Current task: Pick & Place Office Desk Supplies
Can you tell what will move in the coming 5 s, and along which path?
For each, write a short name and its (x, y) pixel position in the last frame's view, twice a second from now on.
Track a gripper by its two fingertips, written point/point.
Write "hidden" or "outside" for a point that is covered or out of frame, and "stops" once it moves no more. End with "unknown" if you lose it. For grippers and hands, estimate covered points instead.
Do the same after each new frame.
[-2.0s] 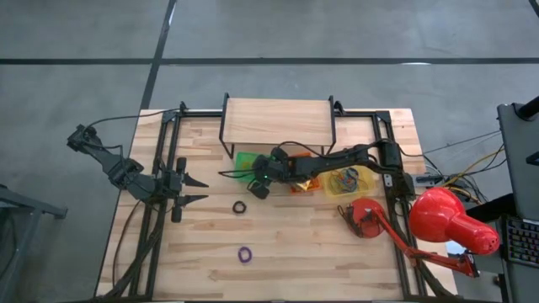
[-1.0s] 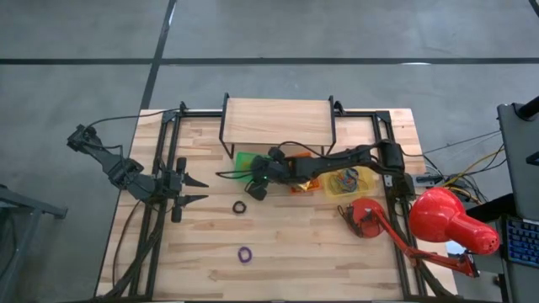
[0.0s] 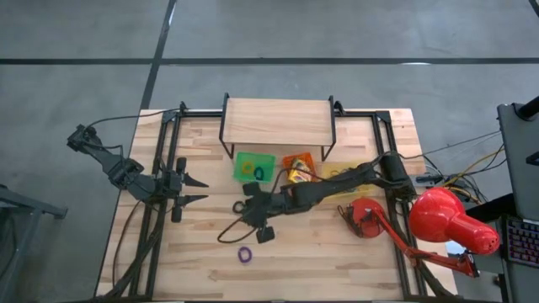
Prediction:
robot's right gripper: (241, 220)/(239, 214) (237, 221)/(236, 215) (239, 219)/(238, 213) (241, 219)/(241, 214) (243, 218)/(243, 213) (243, 216)/(243, 212) (244, 216)/(243, 213) (243, 217)/(243, 216) (236, 206)/(236, 205) (235, 210)/(235, 205) (240, 213)/(240, 208)

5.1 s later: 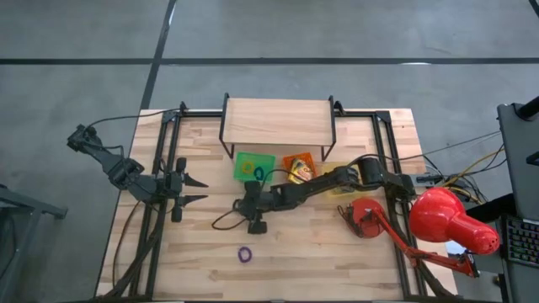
black hair tie: (239, 205) (240, 206) (240, 208) (241, 209) (240, 208) (240, 208) (239, 204) (237, 195) (244, 181) (252, 170) (258, 163)
robot's right gripper: (241, 213)/(240, 208) (244, 215)/(243, 210) (244, 215)/(244, 210) (245, 213)/(245, 212) (245, 213)/(245, 212) (244, 212)/(244, 212) (239, 210)/(239, 209) (236, 200)/(236, 199) (242, 182)/(242, 181) (256, 166)/(257, 165) (258, 162)/(258, 161)

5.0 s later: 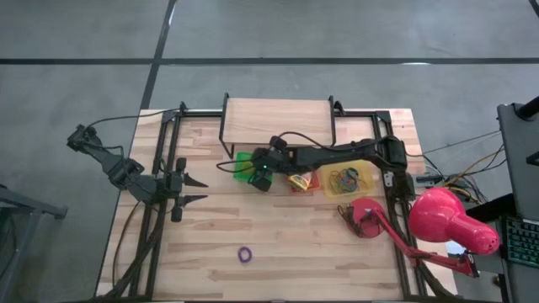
robot's right gripper: (258, 162)/(258, 161) (257, 161)/(258, 160) (257, 164)/(257, 163) (256, 166)/(257, 166) (256, 168)/(258, 164) (256, 167)/(258, 164) (252, 167)/(254, 163) (242, 184)/(243, 179) (245, 225)/(244, 221) (241, 250)/(242, 245) (243, 254)/(244, 247)

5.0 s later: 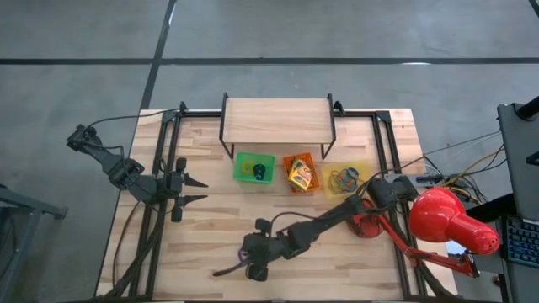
purple hair tie: (244, 254) (244, 254) (244, 255) (242, 257) (242, 256) (242, 255) (241, 252) (241, 239) (243, 215) (247, 185) (252, 169)
robot's right gripper: (243, 254)/(244, 247) (247, 255)/(248, 248) (247, 255)/(248, 248) (246, 256)/(247, 249) (246, 254)/(247, 251) (246, 253)/(247, 251) (243, 251)/(244, 249) (242, 240)/(243, 238) (246, 217)/(246, 215) (248, 186)/(249, 185) (252, 168)/(253, 166)

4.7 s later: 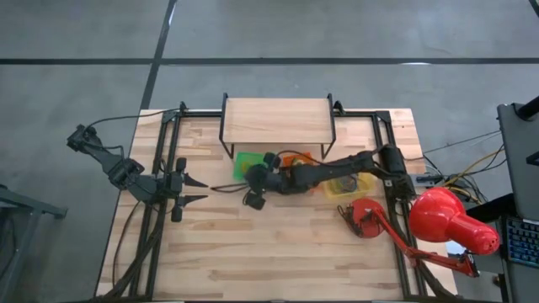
robot's right gripper: (250, 178)/(250, 176) (254, 164)/(255, 162) (260, 167)/(261, 165) (265, 170)/(266, 168) (261, 170)/(263, 169) (260, 171)/(265, 166) (260, 171)/(265, 166) (256, 171)/(261, 166) (252, 188)/(253, 181) stops

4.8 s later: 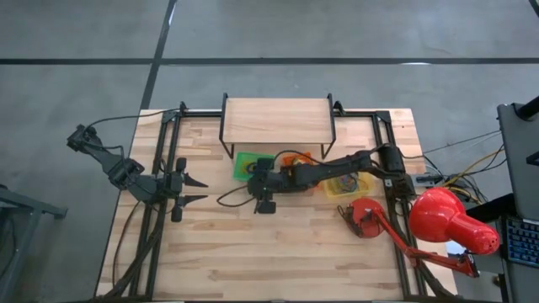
black hair tie: (259, 169) (259, 169) (259, 169) (259, 170) (258, 171) (256, 174) (252, 177) (253, 179) (261, 167) (262, 146) (263, 124)
purple hair tie: (253, 168) (253, 169) (253, 169) (253, 170) (253, 170) (250, 173) (246, 176) (248, 178) (256, 165) (258, 144) (259, 123)
green plastic basket: (254, 167) (255, 168) (255, 168) (255, 169) (254, 170) (251, 172) (247, 176) (248, 177) (256, 163) (257, 142) (259, 121)
robot's right gripper: (253, 191)/(253, 183) (255, 187)/(255, 179) (259, 188)/(259, 182) (259, 186)/(260, 182) (260, 184)/(260, 184) (259, 186)/(259, 185) (252, 188)/(252, 188) (251, 192)/(251, 191) (257, 180)/(258, 180) (261, 165)/(261, 165) (258, 136)/(258, 136)

